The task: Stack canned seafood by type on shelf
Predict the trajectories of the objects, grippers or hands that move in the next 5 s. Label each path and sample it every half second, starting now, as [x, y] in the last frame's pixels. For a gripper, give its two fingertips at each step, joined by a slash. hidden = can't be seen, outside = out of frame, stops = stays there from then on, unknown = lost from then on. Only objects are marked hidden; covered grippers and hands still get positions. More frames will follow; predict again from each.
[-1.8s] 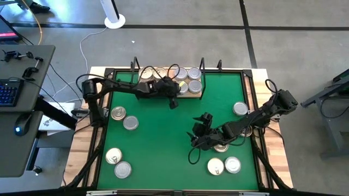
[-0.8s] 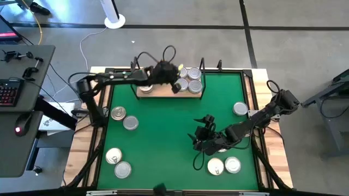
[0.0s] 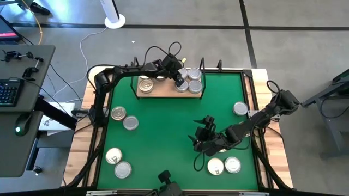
gold pull-tab can: [220, 144] [220, 144] [220, 144] [220, 144] [220, 144] [220, 144] [220, 144] [220, 144] [220, 144] [212, 144] [179, 127]
robot's left gripper: [181, 76]/[181, 76] [183, 76]/[183, 76] [178, 79]/[178, 79] [171, 90]/[171, 90] [171, 95]/[171, 95] [176, 96]/[176, 96] [176, 92]/[176, 92] [173, 101]/[173, 101] [164, 122]/[164, 122] [157, 124]/[157, 124] [156, 128]/[156, 128]
robot's right gripper: [188, 135]/[193, 121] [188, 134]/[194, 121] [207, 124]/[215, 112] [213, 94]/[216, 92] [210, 77]/[210, 77] [202, 75]/[202, 75] [203, 74]/[203, 74] [219, 87]/[219, 87] [220, 136]/[220, 136] [213, 147]/[213, 147] [187, 138]/[187, 136]

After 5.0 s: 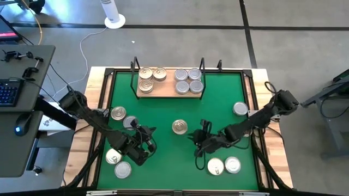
gold pull-tab can: [179, 127] [178, 125] [176, 125] [175, 126] [174, 127] [168, 126] stops
robot's left gripper: [156, 128]/[156, 128] [155, 125]/[156, 126] [164, 121]/[166, 131] [168, 121]/[169, 131] [169, 126]/[170, 131] [160, 127]/[161, 131] [160, 129]/[160, 133] [160, 124]/[161, 128] [163, 123]/[164, 126] [159, 126]/[160, 129] [162, 127]/[162, 130]
robot's right gripper: [187, 138]/[187, 136] [188, 135]/[190, 123] [184, 134]/[184, 121] [176, 133]/[177, 121] [174, 135]/[175, 122] [174, 137]/[175, 125] [175, 135]/[176, 126] [172, 130]/[173, 117] [169, 131]/[170, 118] [171, 133]/[172, 122] [170, 133]/[170, 120]

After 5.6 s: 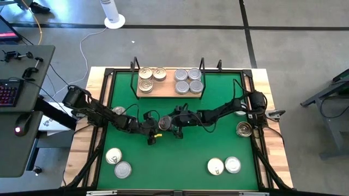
robot's right gripper: [167, 133]/[167, 120] [172, 137]/[172, 125] [174, 136]/[174, 125] [173, 136]/[172, 123] [169, 136]/[168, 123] [170, 136]/[168, 124] [170, 136]/[169, 124] [170, 136]/[169, 124] [168, 135]/[167, 123] [170, 138]/[170, 124] [172, 136]/[173, 123]

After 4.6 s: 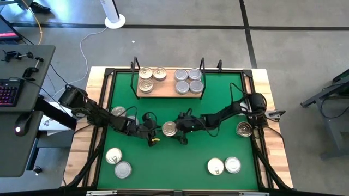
gold pull-tab can: [170, 128] [170, 128] [170, 131] [169, 131] [168, 131] [163, 130] stops
robot's left gripper: [162, 127]/[162, 130] [163, 128]/[163, 131] [164, 127]/[165, 130] [167, 126]/[167, 128] [167, 125]/[167, 128] [159, 124]/[160, 127] [156, 123]/[157, 126] [152, 128]/[153, 130] [154, 132]/[155, 134] stops
robot's right gripper: [171, 138]/[171, 124] [172, 136]/[173, 123] [173, 138]/[172, 125] [172, 137]/[170, 125] [172, 136]/[170, 125] [170, 133]/[170, 127] [170, 129]/[170, 125] [172, 136]/[170, 123] [165, 138]/[163, 125] stops

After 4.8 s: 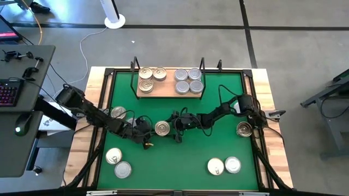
gold pull-tab can: [162, 128] [162, 129] [165, 127] [162, 111] [161, 95] [160, 87] stops
silver can: [132, 125] [132, 125] [132, 125] [132, 125] [132, 125] [132, 125] [132, 125] hidden [132, 125] [137, 125] [144, 126]
robot's left gripper: [156, 130]/[157, 133] [155, 130]/[156, 133] [158, 127]/[159, 130] [157, 112]/[158, 115] [154, 96]/[155, 99] [152, 91]/[153, 93] [153, 88]/[155, 90] [147, 102]/[148, 105] [136, 126]/[137, 129] [137, 126]/[139, 128] [159, 128]/[160, 131]
robot's right gripper: [165, 137]/[163, 125] [165, 137]/[164, 125] [165, 133]/[165, 121] [164, 119]/[165, 106] [163, 102]/[165, 90] [164, 94]/[167, 83] [164, 90]/[168, 79] [168, 106]/[169, 94] [175, 142]/[176, 129] [182, 142]/[183, 129] [195, 140]/[198, 127]

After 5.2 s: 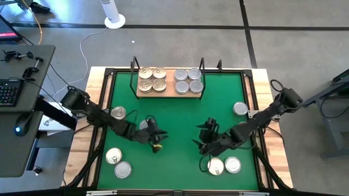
silver can: [146, 127] [146, 127] [157, 133] [170, 140] [170, 140] [172, 140] [177, 139] [179, 141] [182, 142] stops
robot's left gripper: [168, 134]/[168, 137] [150, 131]/[152, 134] [149, 125]/[153, 130] [170, 135]/[171, 140] [155, 134]/[157, 140] [165, 141]/[165, 152] [170, 136]/[171, 147] [174, 137]/[174, 149] [177, 138]/[177, 149] [178, 139]/[178, 152] [179, 138]/[180, 151]
robot's right gripper: [192, 139]/[195, 127] [188, 139]/[191, 127] [186, 138]/[190, 126] [185, 140]/[187, 128] [175, 147]/[174, 135] [174, 149]/[173, 136] [176, 147]/[177, 135] [183, 142]/[188, 132] [184, 142]/[189, 133] [186, 140]/[192, 131] [186, 140]/[193, 132]

